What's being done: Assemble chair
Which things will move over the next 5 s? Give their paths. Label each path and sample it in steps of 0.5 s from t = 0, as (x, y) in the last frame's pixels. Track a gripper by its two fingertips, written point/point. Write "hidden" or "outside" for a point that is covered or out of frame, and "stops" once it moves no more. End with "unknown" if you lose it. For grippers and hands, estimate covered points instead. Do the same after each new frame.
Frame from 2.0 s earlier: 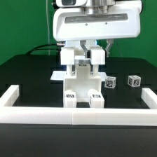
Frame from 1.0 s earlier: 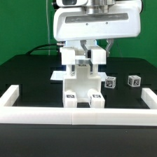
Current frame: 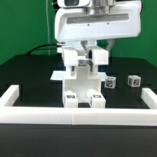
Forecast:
white chair assembly: (83, 77) (83, 77) (82, 77) (82, 78) (81, 80) (80, 75) (79, 74) (78, 74) (76, 74) (76, 74) (76, 76)
gripper: (91, 58)/(103, 57) (91, 59)/(103, 59) (90, 60)/(102, 59) (90, 64)/(102, 63) (90, 67)/(101, 66) (83, 68)/(107, 66) (82, 62)/(107, 60) (76, 53)/(101, 51) (75, 51)/(99, 49) (65, 49)/(90, 47) (65, 55)/(89, 54)

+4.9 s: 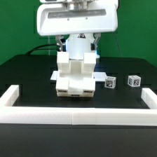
white chair assembly: (76, 75) (77, 80) (79, 81) stops
gripper: (66, 52)/(90, 51) (63, 61)/(87, 60) (64, 66)/(89, 65) (67, 65)/(93, 64) (77, 48)/(103, 48) (95, 51)/(120, 51) (103, 53)/(127, 53) (113, 56)/(137, 55) (116, 58)/(138, 56) (123, 61)/(144, 59) (126, 64)/(145, 61)

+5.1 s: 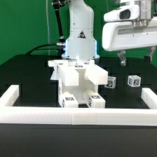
white cube nut with markers: (134, 81) (134, 81) (134, 81) (134, 81) (134, 81) (134, 81) (133, 81) (132, 72) (130, 59) (129, 56) (124, 46)
gripper: (127, 65)/(146, 63) (127, 66)/(145, 64) (130, 70)/(147, 68) (129, 75)/(146, 72) (128, 79)/(144, 77) (126, 83)/(142, 81) (130, 83)/(137, 82) (131, 76)/(138, 75) (127, 59)/(135, 58) (124, 56)/(132, 55) (123, 47)/(132, 46)

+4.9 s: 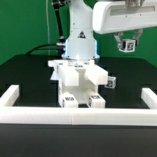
white cube nut with markers: (127, 46) (112, 45) (108, 43) (96, 45) (95, 48) (94, 52) (93, 54) stops
gripper: (124, 47)/(132, 46) (109, 47)/(117, 46) (105, 45)/(113, 44) (92, 47)/(99, 46) (91, 50)/(99, 49) (91, 56)/(98, 54) (90, 56)/(97, 54) stops

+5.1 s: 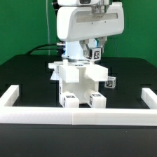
white chair assembly: (80, 82) (80, 82) (81, 82) (81, 82) (81, 82) (81, 82) (82, 82) (83, 82) (85, 82) stops
white cube nut with markers: (93, 54) (93, 56) (93, 58) (93, 58) (93, 58) (94, 58) (94, 58) (95, 58) (97, 58) stops
gripper: (89, 56)/(97, 54) (89, 58)/(96, 56) (89, 60)/(97, 58) (89, 60)/(97, 58) (89, 60)/(97, 58) (88, 59)/(98, 58) (88, 59)/(99, 59) (90, 59)/(100, 60) (92, 59)/(101, 60) (88, 59)/(110, 61) (88, 60)/(113, 60)

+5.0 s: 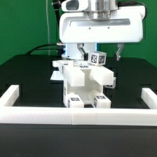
white chair assembly: (85, 82) (85, 82) (85, 82) (86, 82) (87, 82) (88, 82) (90, 82) (91, 82) stops
white cube nut with markers: (98, 58) (98, 58) (98, 58) (99, 58) (100, 59) (100, 59) (102, 59) (104, 59) stops
gripper: (88, 60)/(113, 60) (87, 61)/(111, 59) (87, 62)/(108, 59) (94, 61)/(103, 60) (94, 61)/(104, 61) (95, 61)/(105, 61) (97, 61)/(106, 62) (100, 61)/(107, 62) (94, 61)/(117, 62) (93, 61)/(118, 60) (92, 62)/(116, 60)

